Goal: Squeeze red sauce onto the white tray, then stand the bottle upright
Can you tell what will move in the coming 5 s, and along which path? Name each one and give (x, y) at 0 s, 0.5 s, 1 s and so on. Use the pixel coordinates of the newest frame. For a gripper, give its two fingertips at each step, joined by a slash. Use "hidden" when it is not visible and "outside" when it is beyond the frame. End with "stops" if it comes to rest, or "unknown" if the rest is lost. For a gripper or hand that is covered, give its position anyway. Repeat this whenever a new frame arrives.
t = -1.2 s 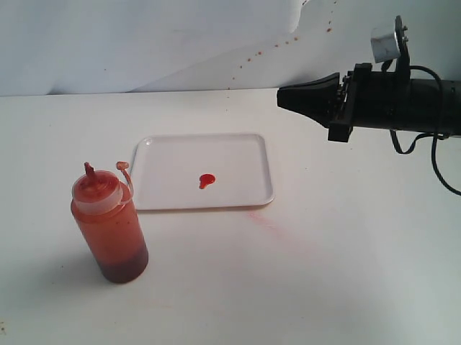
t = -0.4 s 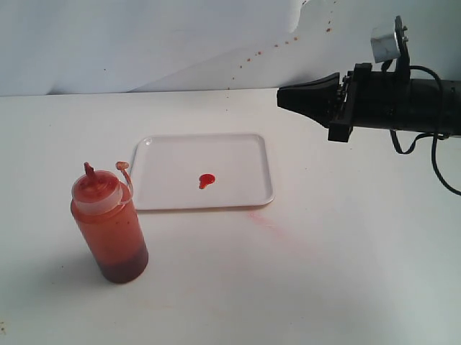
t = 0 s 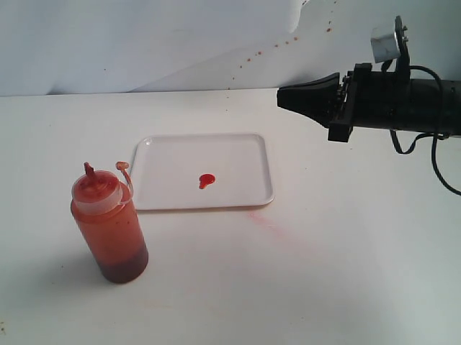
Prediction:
robot's right gripper: (277, 98)/(277, 98) (277, 98)/(277, 98) (295, 52)/(295, 52) outside outside outside outside outside outside outside outside

